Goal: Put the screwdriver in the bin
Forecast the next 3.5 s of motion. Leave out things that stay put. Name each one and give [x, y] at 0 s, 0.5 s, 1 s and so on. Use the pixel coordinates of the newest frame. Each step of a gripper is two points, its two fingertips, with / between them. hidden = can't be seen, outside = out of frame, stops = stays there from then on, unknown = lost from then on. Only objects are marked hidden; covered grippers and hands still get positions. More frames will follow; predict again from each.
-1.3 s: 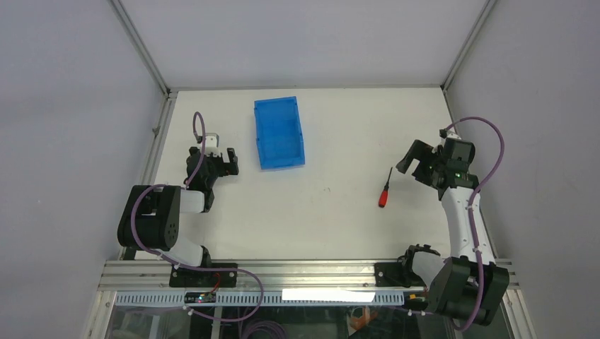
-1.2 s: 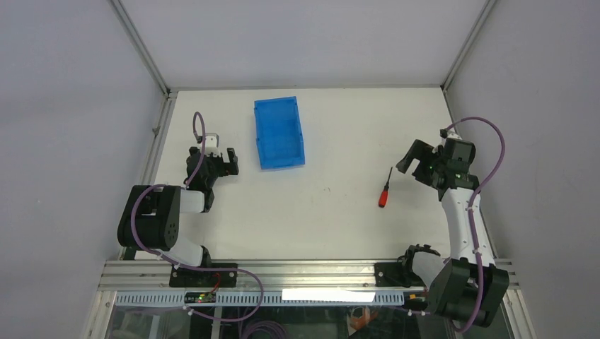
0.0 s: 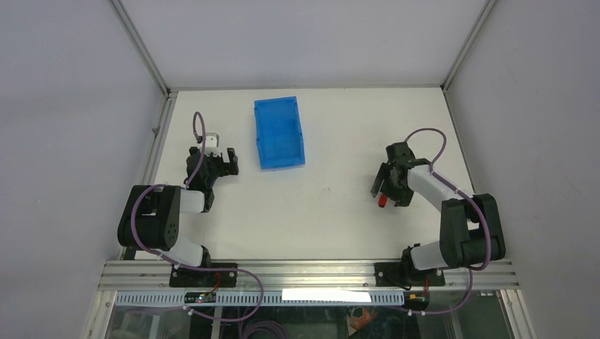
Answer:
red-handled screwdriver: [385, 189] [387, 180] [385, 145] [317, 121] [287, 130] [280, 141] stops
robot's right gripper: [375, 195]/[394, 203] [384, 196]/[387, 197] [384, 150]/[388, 151] [317, 127]/[321, 127] [284, 141]/[287, 140] [279, 144]/[287, 141] [281, 131]/[306, 123] [384, 121]/[411, 127]

